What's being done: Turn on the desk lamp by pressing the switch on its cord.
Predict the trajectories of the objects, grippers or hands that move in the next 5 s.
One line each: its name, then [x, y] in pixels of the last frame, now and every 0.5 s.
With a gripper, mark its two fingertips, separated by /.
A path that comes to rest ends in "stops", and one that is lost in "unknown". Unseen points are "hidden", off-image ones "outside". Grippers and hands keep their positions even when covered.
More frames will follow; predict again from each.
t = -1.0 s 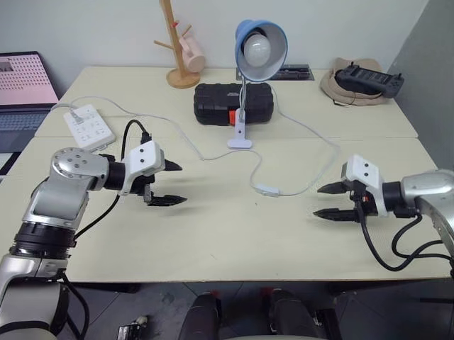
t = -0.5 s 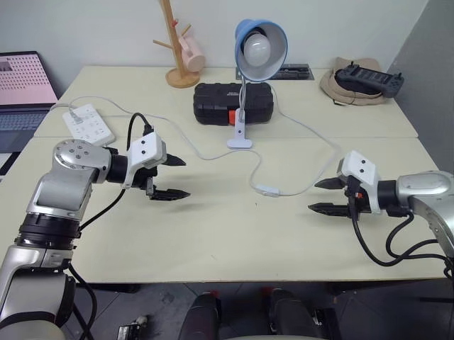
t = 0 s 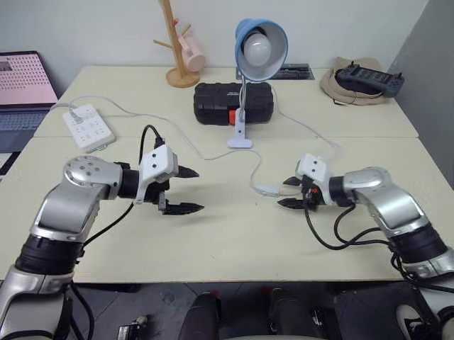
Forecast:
white inline cord switch: [267, 191] [272, 178] [278, 163] [284, 147] [280, 148] [275, 151] [275, 146] [282, 129] [292, 100] [290, 100] [285, 102]
left gripper: [199, 176]/[204, 207] [217, 172]/[220, 195] [239, 161]/[239, 174] [261, 149]/[257, 153] [275, 143]/[269, 148] [275, 142]/[269, 147] [275, 136]/[270, 142] [283, 127]/[277, 134] [295, 94]/[291, 118] [299, 77]/[294, 112] [301, 82]/[292, 108]
right gripper: [282, 183]/[277, 203] [282, 179]/[278, 192] [286, 171]/[283, 176] [290, 162]/[288, 161] [285, 163]/[283, 162] [280, 165]/[278, 164] [280, 161]/[277, 159] [288, 145]/[285, 144] [297, 120]/[295, 117] [295, 119]/[292, 116] [290, 122]/[288, 119]

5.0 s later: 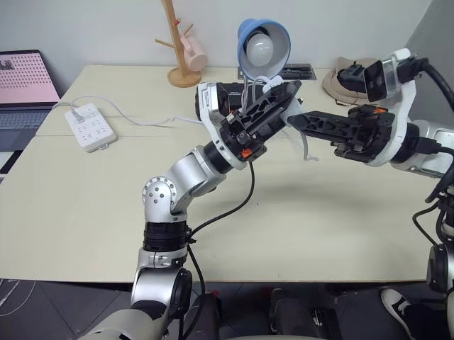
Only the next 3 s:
white inline cord switch: [284, 101] [286, 105] [287, 106] [284, 120] [278, 151] [271, 181] [273, 186]
left gripper: [302, 83]/[292, 108] [299, 87]/[299, 96] [296, 81]/[294, 101] [271, 101]/[273, 127] [227, 156]/[241, 169] [206, 161]/[215, 191] [192, 156]/[200, 185]
right gripper: [290, 122]/[287, 119] [291, 125]/[288, 123] [291, 125]/[288, 122] [289, 135]/[286, 134] [283, 159]/[280, 163] [279, 177]/[276, 188] [299, 172]/[294, 201]

